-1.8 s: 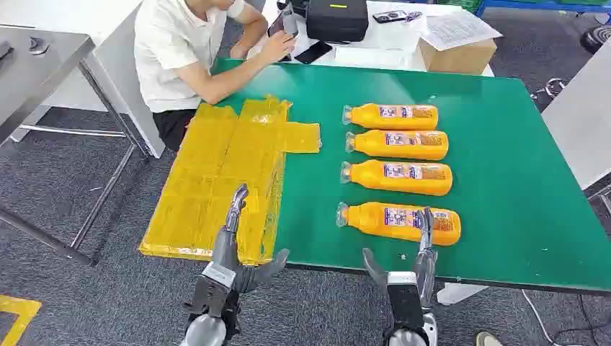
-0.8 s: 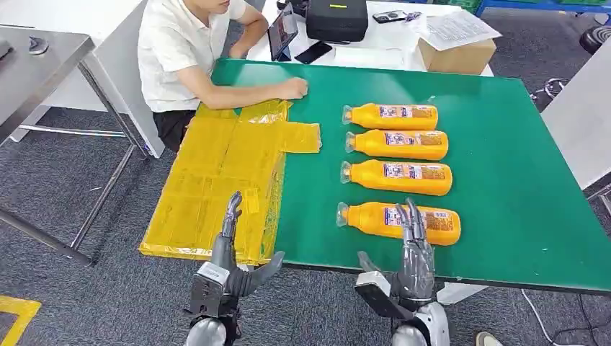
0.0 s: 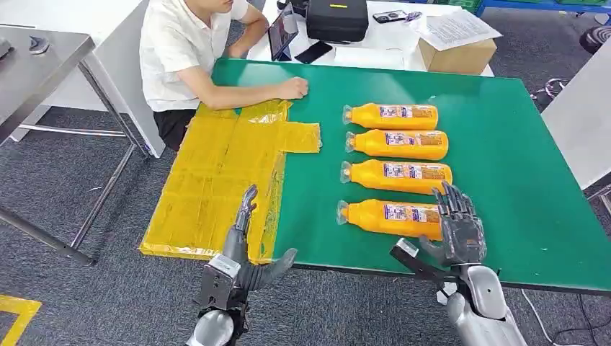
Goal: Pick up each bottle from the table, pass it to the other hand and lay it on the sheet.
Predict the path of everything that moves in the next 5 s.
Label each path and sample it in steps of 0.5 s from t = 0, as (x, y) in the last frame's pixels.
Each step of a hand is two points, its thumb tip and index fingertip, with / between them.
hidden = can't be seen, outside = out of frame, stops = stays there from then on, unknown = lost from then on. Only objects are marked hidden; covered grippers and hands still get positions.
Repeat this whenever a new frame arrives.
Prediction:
orange detergent bottle: (402, 219) (402, 220) (402, 220) (404, 220) (407, 220) (410, 220) (383, 220) (352, 208) (316, 219) (285, 233) (267, 233)
left robot hand: (295, 249)/(255, 185) (296, 251)/(257, 186) (299, 253)/(262, 187) (300, 254)/(264, 187) (302, 254)/(266, 186) (304, 254)/(268, 185) (289, 251)/(263, 196) (288, 266)/(271, 208) (291, 265)/(267, 211) (293, 258)/(267, 203) (291, 250)/(272, 184)
right robot hand: (421, 238)/(434, 188) (416, 240)/(429, 195) (416, 241)/(426, 194) (420, 240)/(430, 198) (423, 240)/(433, 201) (427, 239)/(437, 205) (399, 254)/(407, 212) (361, 247)/(375, 205) (330, 256)/(340, 211) (305, 268)/(310, 220) (291, 271)/(294, 220)

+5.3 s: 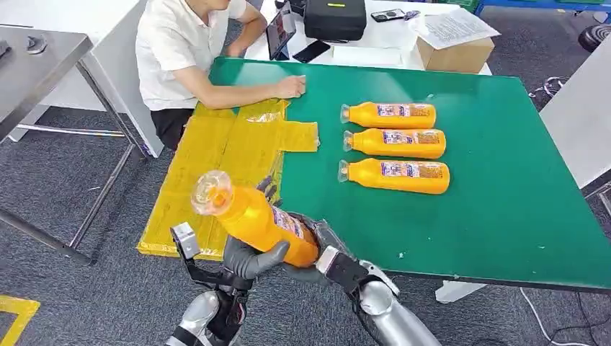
orange detergent bottle: (257, 222) (258, 221) (260, 220) (250, 215) (227, 207) (225, 207) (233, 197) (239, 205) (239, 204) (244, 188) (238, 202)
orange detergent bottle: (397, 175) (397, 175) (397, 175) (397, 175) (399, 184) (404, 208) (407, 212) stops
left robot hand: (287, 244)/(270, 177) (278, 247)/(260, 199) (281, 247)/(255, 199) (272, 240)/(233, 197) (244, 230)/(214, 192) (232, 230)/(227, 186) (239, 215)/(245, 176) (239, 227)/(259, 181) (241, 227)/(259, 180) (259, 203)/(274, 155) (288, 223)/(307, 174)
right robot hand: (285, 269)/(287, 213) (280, 292)/(289, 227) (283, 301)/(288, 232) (298, 310)/(304, 241) (314, 301)/(334, 240) (318, 294)/(342, 234) (317, 273)/(344, 206) (320, 267)/(347, 207) (318, 265)/(347, 205) (321, 272)/(348, 213) (334, 276)/(360, 220)
human hand on the left: (304, 76)/(305, 85) (304, 76)/(305, 85) (304, 76)/(305, 85) (306, 78)/(309, 85) (323, 112)/(325, 118) (360, 190)/(352, 201) (343, 165)/(338, 172) (273, 52)/(279, 55) (283, 61)/(286, 67) (285, 62)/(289, 68) (281, 68)/(285, 74)

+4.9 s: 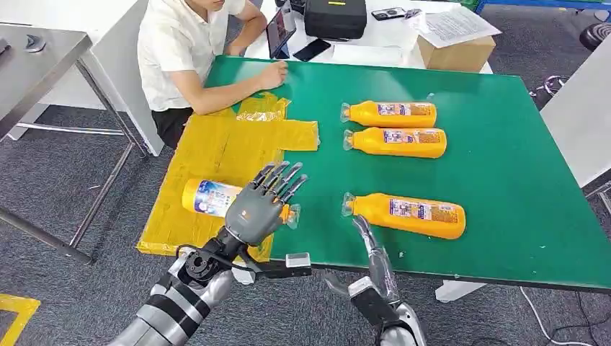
orange detergent bottle: (238, 204) (242, 197) (246, 118) (244, 104) (244, 105) (245, 108) (247, 109) (244, 109) stops
orange detergent bottle: (407, 214) (407, 214) (407, 214) (406, 214) (406, 213) (406, 209) (407, 205) (403, 207) (364, 205) (345, 205) (302, 227)
left robot hand: (283, 222)/(306, 177) (311, 227)/(307, 164) (324, 242)/(304, 169) (332, 249)/(313, 177) (333, 250)/(314, 177) (334, 247)/(316, 175) (331, 242)/(308, 171) (320, 233)/(284, 162) (309, 245)/(283, 190) (308, 250)/(281, 196) (318, 245)/(279, 199)
right robot hand: (326, 277)/(354, 220) (368, 271)/(384, 219) (421, 252)/(426, 204) (427, 241)/(426, 193) (420, 234)/(425, 187) (419, 226)/(429, 187) (420, 228)/(432, 196) (415, 240)/(428, 204) (362, 248)/(383, 212) (339, 249)/(363, 212) (306, 272)/(323, 229)
human hand on the left: (284, 62)/(287, 68) (269, 91)/(277, 98) (226, 100)/(214, 111) (238, 85)/(229, 94) (291, 79)/(295, 86) (291, 83)/(296, 88) (292, 84)/(297, 90) (290, 84)/(295, 90) (290, 80)/(295, 86) stops

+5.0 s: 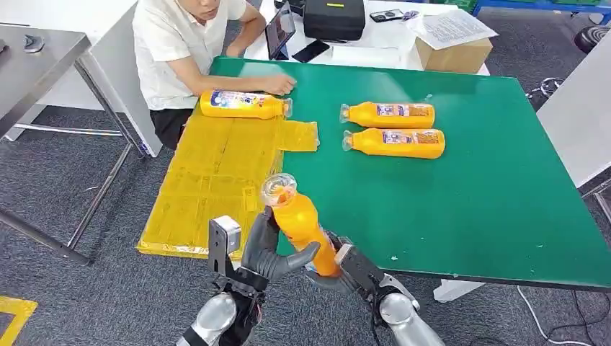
orange detergent bottle: (302, 227) (300, 228) (300, 229) (297, 222) (295, 214) (271, 206) (243, 199) (225, 196) (225, 199) stops
orange detergent bottle: (396, 142) (396, 142) (396, 142) (396, 142) (396, 142) (396, 142) (396, 142) (397, 142) (397, 142) (397, 154) (392, 205)
left robot hand: (318, 245)/(279, 199) (319, 243)/(290, 199) (323, 239)/(313, 191) (321, 232)/(309, 187) (319, 226)/(305, 183) (294, 220)/(286, 179) (263, 214)/(264, 175) (245, 213)/(251, 172) (246, 218)/(254, 171) (253, 221)/(262, 168) (284, 213)/(290, 153)
right robot hand: (306, 272)/(323, 229) (301, 273)/(318, 230) (299, 271)/(318, 229) (298, 264)/(316, 219) (296, 258)/(314, 208) (314, 238)/(352, 188) (337, 215)/(400, 165) (349, 201)/(425, 151) (343, 201)/(415, 150) (338, 202)/(407, 149) (340, 210)/(405, 156)
human hand on the left: (290, 78)/(295, 85) (290, 77)/(295, 84) (290, 77)/(295, 84) (291, 77)/(295, 84) (291, 77)/(296, 84) (291, 77)/(296, 84) (291, 77)/(296, 84) (304, 88)/(307, 95) (337, 114)/(334, 124) (359, 144)/(353, 156) (345, 184)/(346, 199)

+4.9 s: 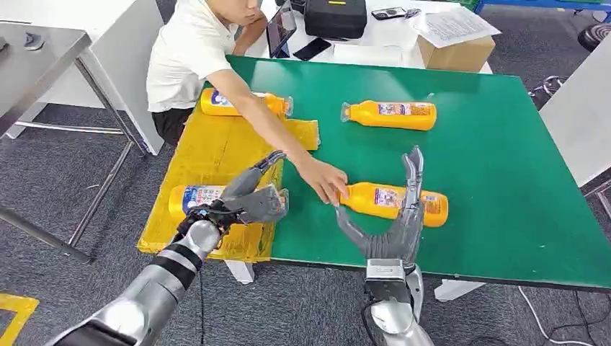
orange detergent bottle: (226, 203) (226, 203) (230, 177) (235, 146) (236, 126) (236, 127) (237, 128) (239, 129) (235, 131) stops
orange detergent bottle: (392, 203) (391, 215) (390, 217) (390, 216) (390, 212) (388, 210) (389, 214) (393, 199) (389, 195) (359, 199) (317, 196)
left robot hand: (277, 212)/(284, 154) (312, 216)/(313, 148) (309, 219)/(297, 154) (297, 221)/(270, 162) (299, 226)/(264, 166) (313, 231)/(284, 170) (313, 235)/(284, 175) (305, 240)/(276, 179) (304, 241)/(275, 179) (290, 231)/(260, 180) (294, 232)/(262, 185)
right robot hand: (339, 208)/(406, 155) (342, 215)/(404, 161) (369, 223)/(417, 171) (402, 231)/(435, 181) (416, 239)/(426, 184) (396, 239)/(399, 190) (393, 234)/(402, 186) (401, 225)/(416, 190) (401, 228)/(412, 190) (365, 235)/(375, 196) (326, 241)/(337, 194)
human hand on the left: (346, 182)/(347, 197) (344, 192)/(343, 209) (322, 170)/(318, 186) (294, 140)/(289, 155) (277, 119)/(271, 133) (296, 69)/(299, 75) (301, 80)/(305, 87) (304, 81)/(307, 88) (299, 83)/(303, 89) (298, 80)/(302, 87) (298, 78)/(303, 84)

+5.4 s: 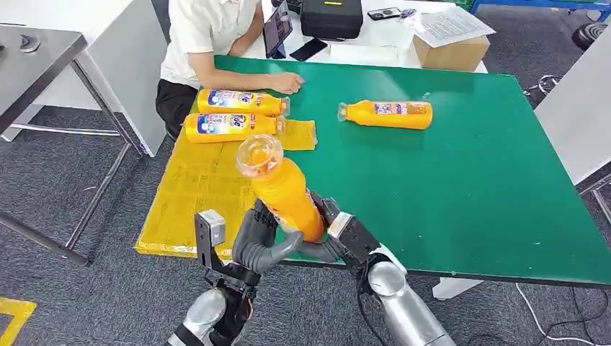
orange detergent bottle: (284, 192) (277, 197) (274, 199) (265, 197) (252, 192) (241, 190) (234, 192) (233, 195) stops
orange detergent bottle: (388, 114) (388, 114) (388, 114) (388, 114) (388, 114) (388, 114) (388, 114) (390, 159) (391, 205) stops
left robot hand: (301, 234)/(267, 189) (297, 230)/(262, 191) (293, 226)/(263, 189) (282, 220)/(260, 182) (266, 216)/(253, 174) (249, 213)/(250, 170) (242, 214)/(250, 173) (243, 218)/(253, 172) (252, 225)/(260, 172) (281, 239)/(275, 177) (304, 250)/(287, 182)
right robot hand: (298, 246)/(308, 191) (290, 250)/(301, 197) (285, 249)/(298, 200) (283, 255)/(295, 203) (284, 267)/(292, 208) (286, 270)/(294, 205) (282, 265)/(291, 201) (280, 267)/(291, 204) (285, 270)/(298, 208) (312, 272)/(327, 214) (334, 273)/(349, 220)
human hand on the left: (299, 76)/(304, 82) (287, 59)/(292, 64) (281, 50)/(287, 55) (278, 48)/(285, 52) (270, 41)/(278, 44) (265, 35)/(274, 37) (335, 77)/(335, 85) (356, 133)/(346, 145) (351, 180)/(334, 194) (304, 179)/(291, 196) (266, 179)/(256, 198)
human hand on the right: (230, 49)/(235, 56) (227, 49)/(232, 56) (219, 50)/(224, 57) (215, 50)/(220, 57) (215, 50)/(220, 57) (216, 50)/(221, 56) (220, 47)/(224, 55) (222, 47)/(226, 54) (223, 47)/(227, 55) (219, 48)/(223, 55) (216, 49)/(221, 55)

